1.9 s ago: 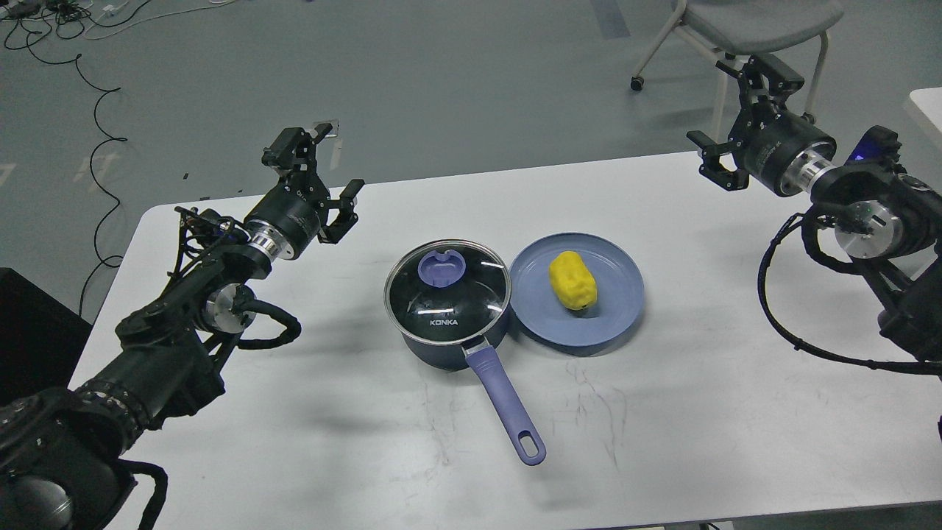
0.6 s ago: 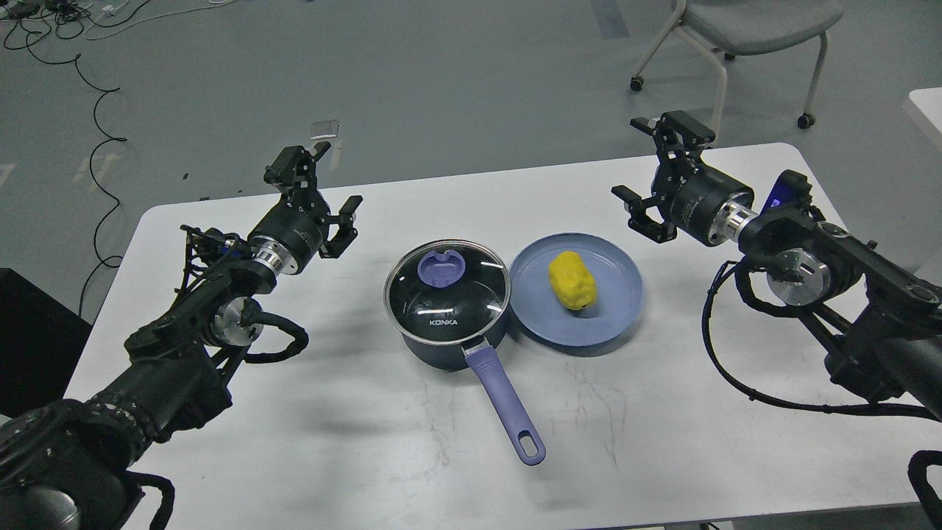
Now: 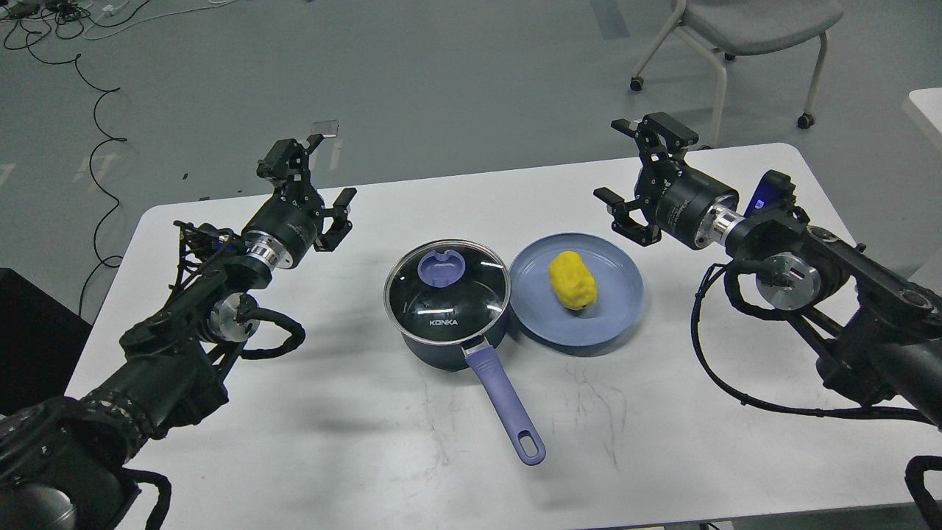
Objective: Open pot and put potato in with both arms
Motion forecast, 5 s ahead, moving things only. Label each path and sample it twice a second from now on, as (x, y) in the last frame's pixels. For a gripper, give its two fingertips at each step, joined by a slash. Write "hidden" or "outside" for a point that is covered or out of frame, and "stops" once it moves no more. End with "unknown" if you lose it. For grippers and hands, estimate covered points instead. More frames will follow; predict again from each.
glass lid with blue knob: (447, 290) (447, 290) (447, 290) (447, 290) (447, 290) (447, 290) (447, 290) (447, 290) (446, 286) (448, 276) (428, 251)
robot's left gripper: (316, 135)/(350, 183) (323, 114)/(353, 164) (409, 116)/(381, 128) (482, 240)/(443, 193) (501, 264)/(465, 216) (479, 284)/(444, 238) (477, 302)/(444, 255) (470, 294)/(439, 252) (462, 279)/(444, 257) (460, 273)/(444, 253) (455, 244)/(439, 221)
robot's right gripper: (611, 122)/(593, 186) (619, 110)/(600, 174) (646, 101)/(624, 165) (655, 96)/(632, 160) (664, 93)/(639, 157) (667, 95)/(643, 159) (672, 92)/(648, 157) (675, 94)/(651, 158) (679, 98)/(654, 161) stops

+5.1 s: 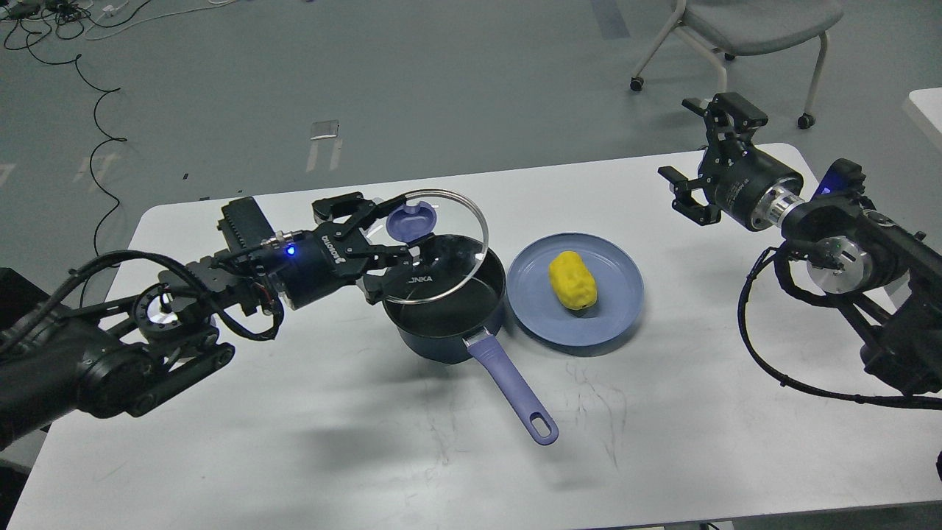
glass lid with blue knob: (424, 246) (326, 256) (287, 313) (291, 329) stops
robot's left gripper: (439, 239)/(423, 217) (340, 243)/(321, 226) (301, 298)/(281, 284) (304, 314)/(282, 300) (311, 333)/(268, 308) (298, 278)/(252, 265) (179, 11)/(191, 70) (198, 31)/(214, 90) (177, 71)/(192, 126) (179, 91)/(193, 144) (169, 90)/(183, 144)
robot's right gripper: (683, 101)/(659, 164) (683, 100)/(659, 163) (681, 99)/(658, 162) (682, 99)/(658, 162) (685, 97)/(661, 160) (674, 86)/(653, 150) (593, 169)/(632, 191) (575, 256)/(621, 253) (565, 263)/(611, 260) (563, 265)/(611, 259) (552, 277)/(598, 264)

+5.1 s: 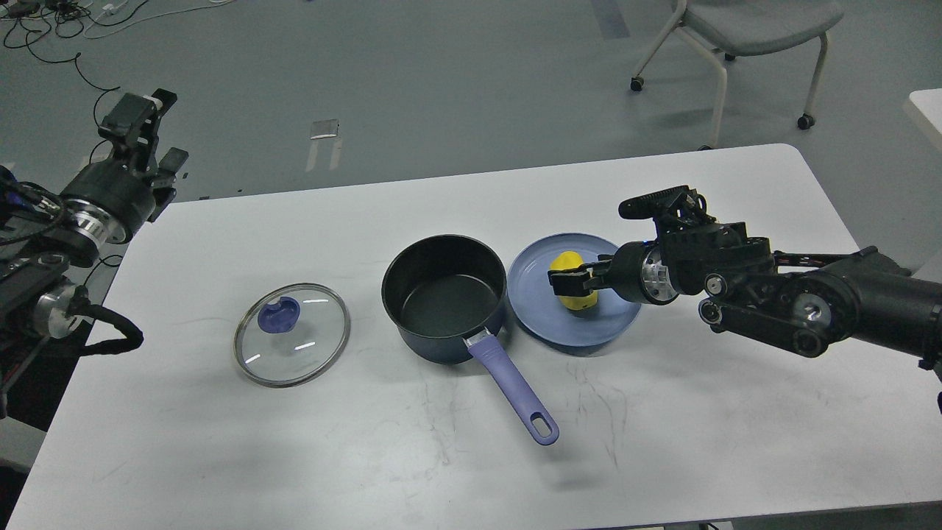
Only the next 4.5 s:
yellow potato: (573, 281) (573, 281) (575, 282) (579, 283) (568, 258) (498, 218) (449, 265) (470, 292) stops
robot's left gripper: (169, 94)/(183, 147) (171, 108)/(184, 160) (171, 109)/(184, 161) (166, 120)/(178, 171) (167, 121)/(179, 172) (165, 119)/(177, 170) (147, 118)/(159, 171) (131, 117)/(143, 170) (172, 41)/(198, 100) (310, 47)/(341, 108)
robot's right gripper: (550, 282)/(595, 269) (548, 284)/(588, 271) (549, 278)/(582, 267) (556, 294)/(586, 282) (546, 266)/(572, 256) (469, 237)/(494, 223) (423, 288)/(464, 265) (396, 286)/(448, 266) (463, 72)/(492, 126) (595, 64)/(579, 134)

